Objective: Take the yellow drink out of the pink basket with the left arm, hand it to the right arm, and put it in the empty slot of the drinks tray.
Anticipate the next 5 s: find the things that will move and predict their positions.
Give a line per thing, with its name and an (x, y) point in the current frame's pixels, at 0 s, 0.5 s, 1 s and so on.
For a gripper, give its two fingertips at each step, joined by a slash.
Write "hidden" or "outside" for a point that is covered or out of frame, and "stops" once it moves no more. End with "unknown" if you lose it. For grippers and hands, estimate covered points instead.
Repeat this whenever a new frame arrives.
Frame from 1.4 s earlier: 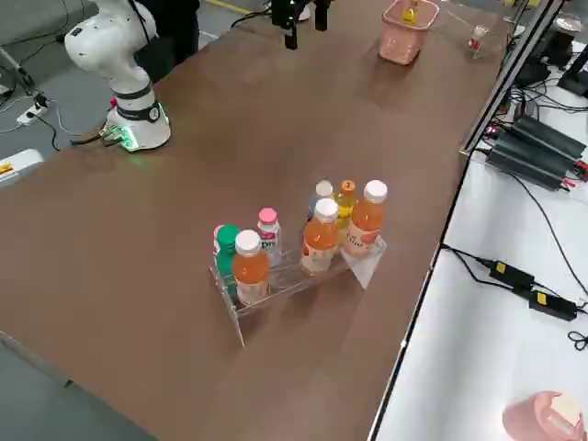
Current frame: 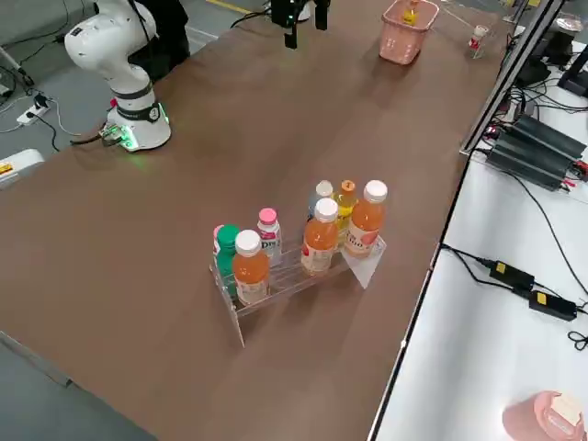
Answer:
robot's left gripper: outside outside outside outside outside outside outside (419, 5)/outside (417, 8)/(418, 1) (413, 10)/(415, 3) (415, 6)/outside

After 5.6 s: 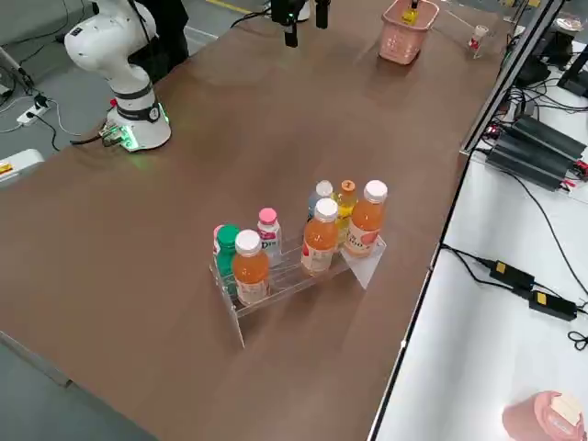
yellow drink bottle: (406, 28) (406, 28) (406, 28) (406, 28) (407, 28) (408, 27) (409, 26) (414, 19) (420, 11) (425, 3) (426, 0)
robot's left gripper: (414, 6)/(415, 0) (414, 7)/(415, 2) (414, 7)/(414, 2) (414, 7)/(414, 3) (414, 7)/(414, 4) (414, 7)/(414, 4) (416, 5)/(416, 3) outside outside outside outside

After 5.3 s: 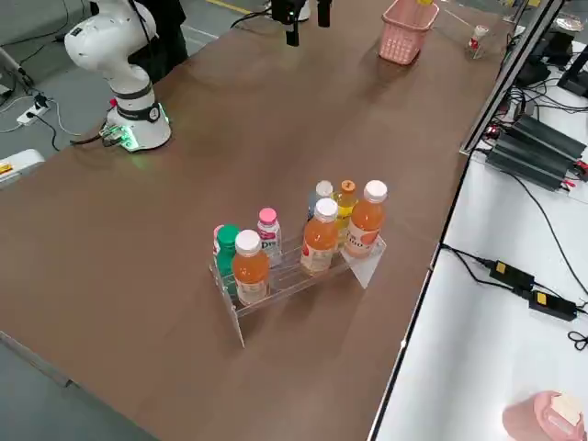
yellow drink bottle: (425, 0) (417, 1) (409, 2) (401, 3) (393, 13) (384, 23) (378, 32) (375, 38) (372, 45) (367, 55) (361, 66)
robot's left gripper: outside outside outside outside outside outside (387, 0)/outside (381, 11)/(381, 7) (379, 17)/(380, 12) (374, 29)/(374, 25) (366, 39)/(366, 34)
robot's right gripper: (294, 44)/(323, 26) (290, 43)/(318, 26) (287, 44)/(315, 27) (286, 43)/(313, 26) (288, 51)/(313, 34) (291, 56)/(316, 39) (295, 55)/(319, 38) (300, 56)/(323, 39) (301, 60)/(324, 42) (301, 66)/(323, 48) (301, 68)/(323, 50)

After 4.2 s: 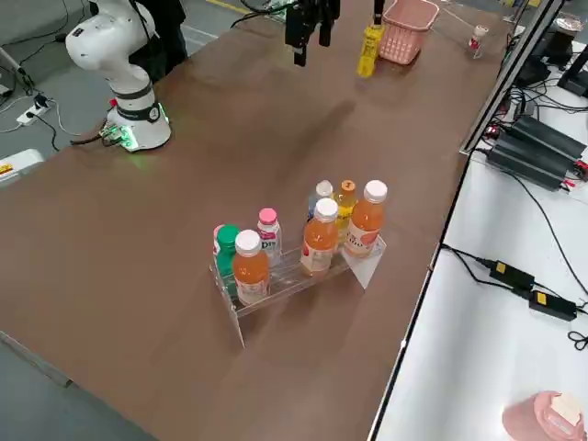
yellow drink bottle: (370, 48) (364, 59) (358, 70) (355, 78) (357, 81) stops
robot's left gripper: (378, 20)/(378, 16) (371, 32)/(372, 28) (362, 45)/(362, 40) (362, 51)/(362, 46) (364, 53)/(363, 49) (365, 58)/(365, 52) (372, 50)/(370, 39) (414, 5)/outside outside outside outside
robot's right gripper: (301, 63)/(324, 45) (300, 68)/(323, 50) (300, 68)/(323, 50) (299, 69)/(322, 51) (299, 69)/(321, 51) (297, 75)/(319, 57) (300, 72)/(322, 54) (323, 59)/(336, 42) (353, 46)/(356, 30) (362, 50)/(367, 36) (364, 59)/(370, 46)

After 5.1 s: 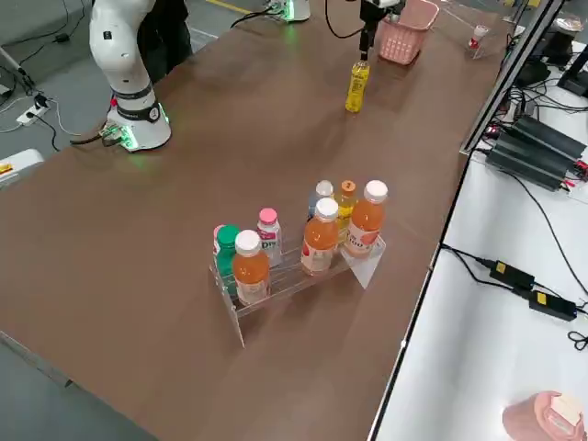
yellow drink bottle: (358, 84) (358, 84) (358, 84) (358, 84) (358, 84) (358, 84) (357, 86) (352, 91) (346, 96) (329, 110) (304, 128)
robot's right gripper: (364, 57)/(370, 45) (363, 57)/(367, 47) (362, 62)/(366, 53) (363, 62)/(366, 55) (362, 62)/(366, 56) (362, 62)/(365, 57) (362, 62)/(364, 58) (360, 52)/(364, 48) (357, 59)/(364, 56) (333, 75)/(342, 71) (296, 103)/(308, 97)

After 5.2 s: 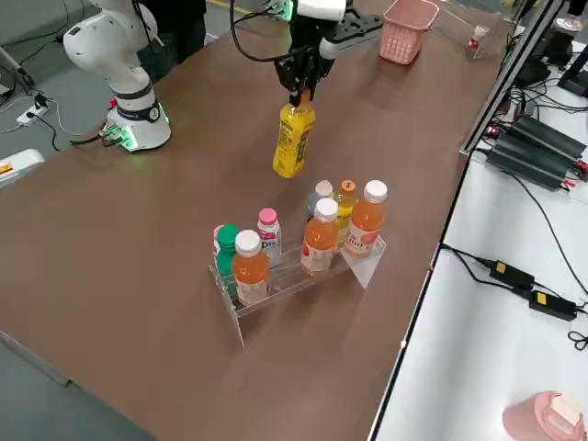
yellow drink bottle: (294, 136) (282, 146) (279, 162) (290, 186) (292, 196) (291, 203) (290, 209) (293, 213) (296, 219) (298, 226) (298, 231)
robot's right gripper: (296, 102)/(307, 97) (280, 107)/(294, 102) (271, 121)/(286, 116) (285, 154)/(300, 148) (293, 161)/(308, 155) (289, 171)/(304, 165) (286, 180)/(301, 174) (288, 185)/(303, 179) (295, 193)/(309, 187) (299, 201)/(313, 195) (298, 212)/(311, 206)

